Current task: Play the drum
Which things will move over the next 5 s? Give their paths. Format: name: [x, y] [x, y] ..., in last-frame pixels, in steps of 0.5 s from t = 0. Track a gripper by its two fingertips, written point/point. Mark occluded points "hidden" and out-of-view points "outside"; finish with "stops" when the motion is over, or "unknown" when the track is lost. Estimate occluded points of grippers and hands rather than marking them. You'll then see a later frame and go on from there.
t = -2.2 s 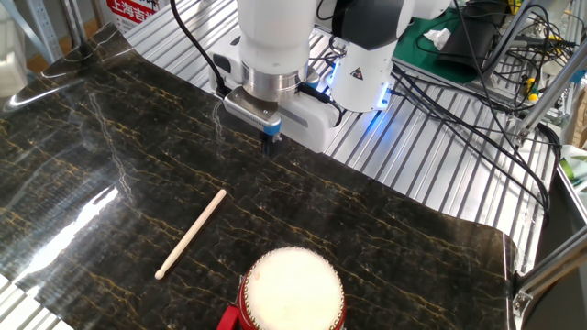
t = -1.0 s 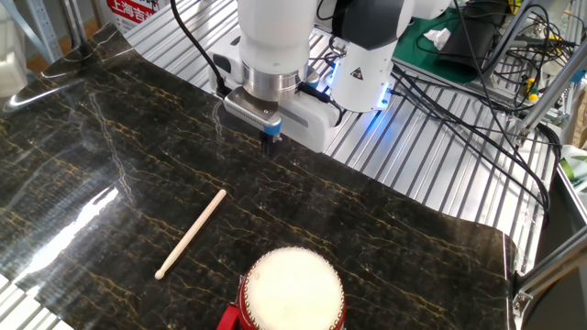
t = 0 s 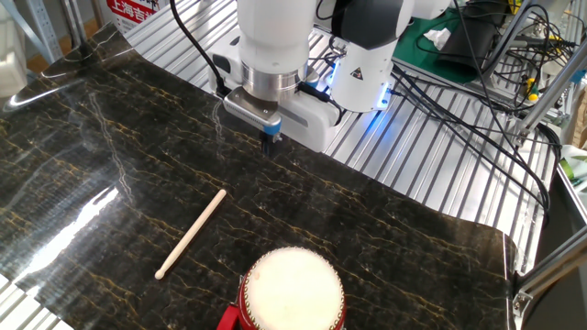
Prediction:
gripper: [268, 152]/[268, 152] [268, 152]/[268, 152] [268, 152]/[268, 152] [268, 152]/[268, 152] [247, 141]/[286, 166] stops

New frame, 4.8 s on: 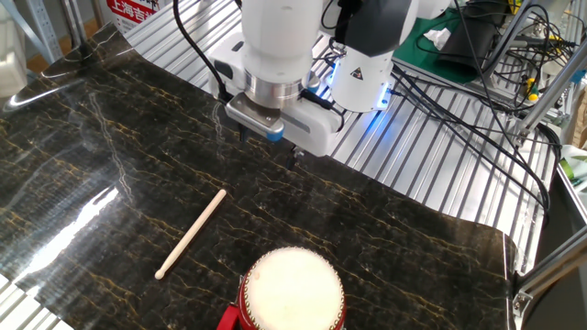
gripper: [246, 141]/[287, 165] [246, 142]/[287, 165] [225, 163]/[265, 187] [189, 181]/[229, 204] [177, 186]/[217, 208] [170, 190]/[209, 214] [167, 190]/[205, 213] [170, 190]/[208, 213] [173, 194]/[210, 215] stops

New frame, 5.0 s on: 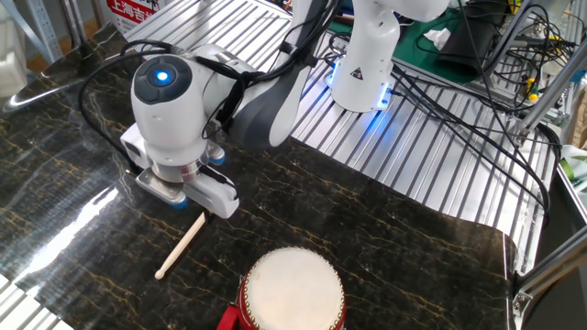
gripper: [173, 198]/[208, 220] [170, 202]/[205, 223] [171, 205]/[205, 225] [178, 210]/[211, 229] [188, 207]/[222, 224] [188, 209]/[222, 225] [185, 211]/[219, 226] stops

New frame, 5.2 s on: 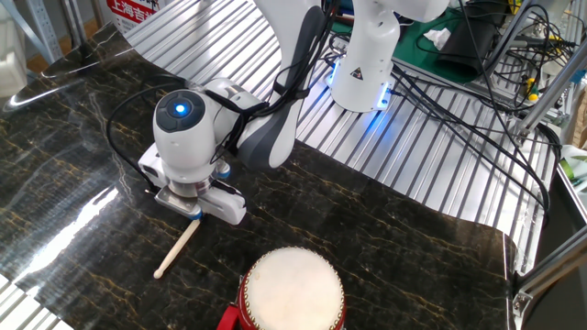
wooden drumstick: [188, 233] [188, 233] [189, 227] [193, 221] [201, 214] [208, 207] [227, 206] [250, 204] [273, 202] [282, 204] [311, 218]
gripper: [184, 211]/[217, 228] [198, 218]/[203, 221] [201, 212]/[204, 213] [208, 199]/[212, 201] [218, 188]/[222, 189] [219, 188]/[222, 189] [248, 182]/[251, 183] [257, 180]/[260, 182] [285, 181]/[289, 183] [289, 181]/[293, 183] [319, 196]/[323, 198]

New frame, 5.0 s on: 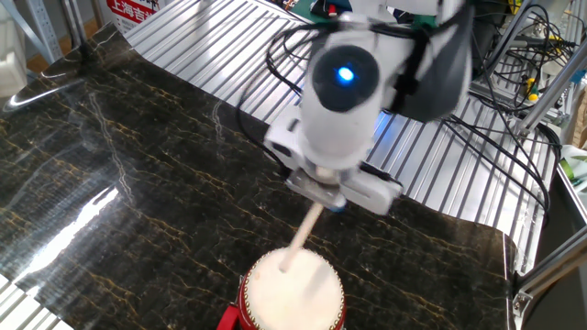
wooden drumstick: [311, 218] [327, 232] [329, 240] [330, 247] [334, 242] [340, 229] [334, 239] [327, 248] [307, 254] [306, 249] [313, 241]
gripper: [320, 197]/[324, 199] [336, 210]/[340, 212] [337, 213]/[341, 215] [342, 220]/[346, 222] [346, 215]/[350, 217] [352, 198]/[356, 200] [349, 207]/[353, 209] [340, 219]/[344, 221] [317, 221]/[320, 223] [319, 217]/[323, 218] [331, 203]/[335, 205]

